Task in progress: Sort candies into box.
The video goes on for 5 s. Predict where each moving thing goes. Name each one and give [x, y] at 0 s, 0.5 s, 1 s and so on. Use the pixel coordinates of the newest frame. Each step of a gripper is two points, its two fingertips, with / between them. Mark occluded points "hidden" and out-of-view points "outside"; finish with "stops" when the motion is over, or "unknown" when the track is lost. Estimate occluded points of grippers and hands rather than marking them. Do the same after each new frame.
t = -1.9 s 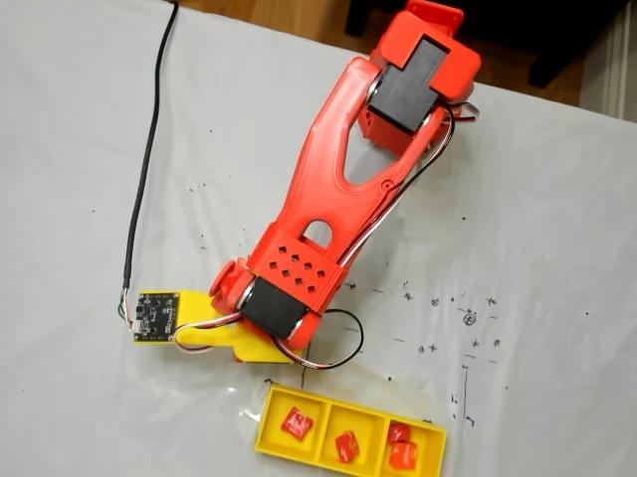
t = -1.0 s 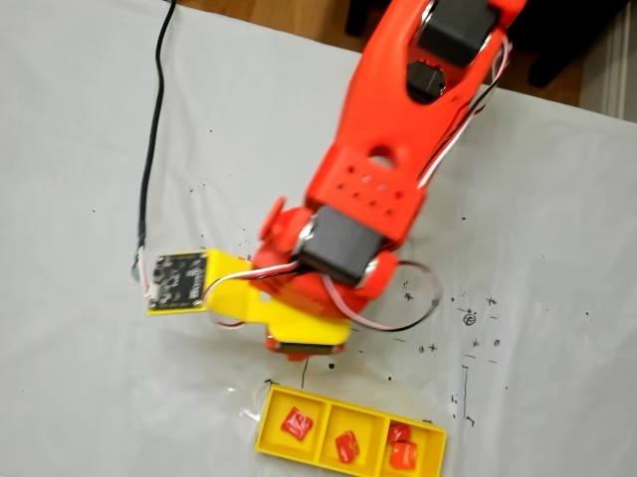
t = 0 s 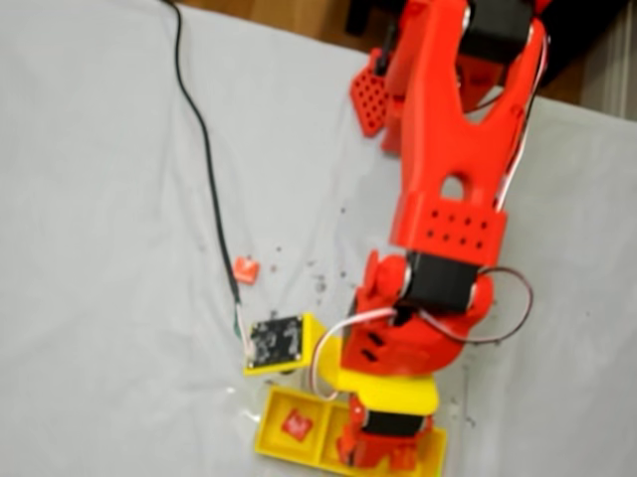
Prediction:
red and yellow gripper: [362, 442]/[358, 462] [363, 432]/[364, 470] [364, 423]/[369, 475] [350, 422]/[350, 454] [302, 356]/[299, 371] [261, 282]/[257, 296] [245, 250]/[239, 279] [245, 253]/[235, 305] [247, 258]/[238, 310] [252, 272]/[248, 316] [258, 304]/[254, 334]

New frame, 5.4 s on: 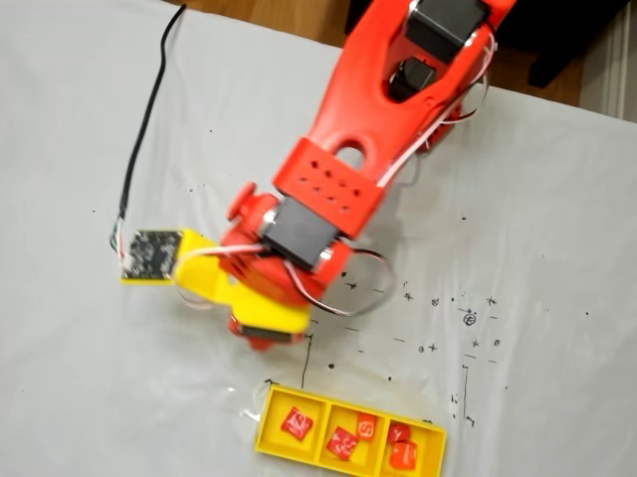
red and yellow gripper: [263, 330]/[259, 348] [281, 409]/[277, 427] [290, 430]/[286, 449] [290, 432]/[286, 451] [295, 423]/[291, 442] [297, 420]/[293, 461] [310, 404]/[308, 451] [342, 366]/[342, 387] [374, 304]/[376, 312] [393, 253]/[397, 258] [394, 246]/[398, 251]

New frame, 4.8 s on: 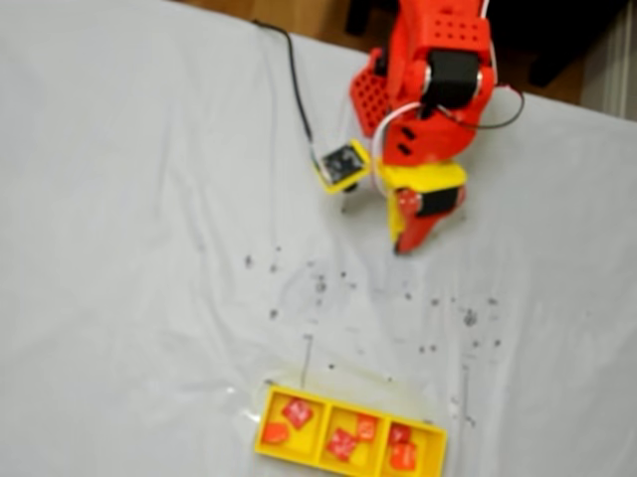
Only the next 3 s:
red and yellow gripper: [395, 247]/[399, 252] [392, 244]/[396, 249] [386, 239]/[390, 245] stops

